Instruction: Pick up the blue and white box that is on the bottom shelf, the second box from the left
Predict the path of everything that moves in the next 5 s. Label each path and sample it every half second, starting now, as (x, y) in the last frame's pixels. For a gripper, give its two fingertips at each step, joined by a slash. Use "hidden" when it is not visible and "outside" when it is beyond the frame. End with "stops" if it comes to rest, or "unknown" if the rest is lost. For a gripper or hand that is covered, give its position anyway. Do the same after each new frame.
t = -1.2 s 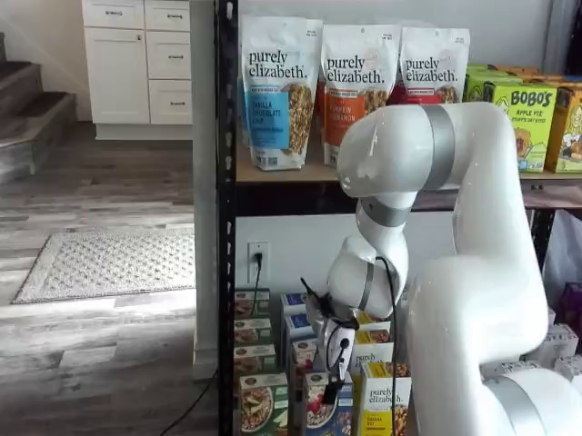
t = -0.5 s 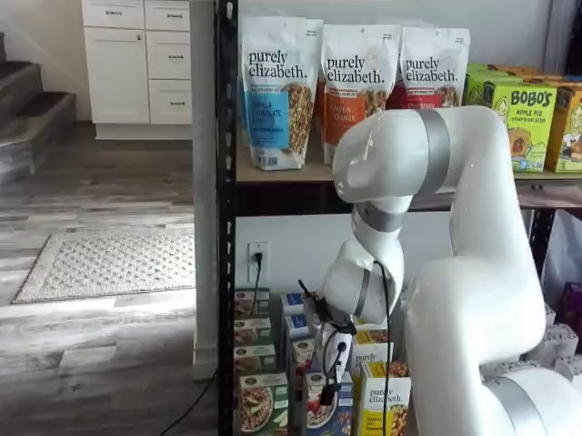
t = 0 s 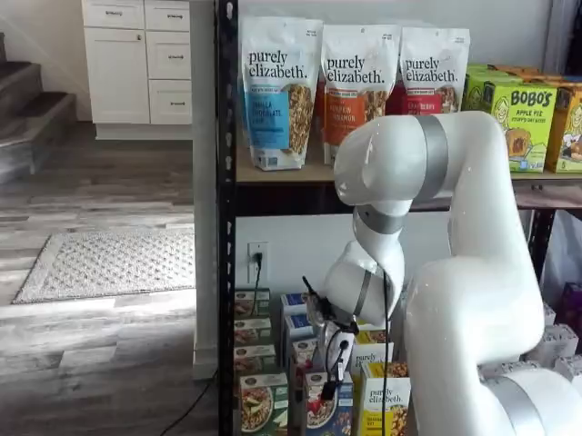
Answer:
robot gripper: (326, 400)/(322, 382) (329, 399)/(325, 381) (329, 400)/(324, 383) (329, 403)/(324, 386) (329, 407)/(325, 388) (329, 408)/(325, 390) (329, 407)/(325, 392) (330, 405)/(327, 396) (329, 407)/(326, 398) (328, 411)/(326, 402) (333, 414)/(330, 405)

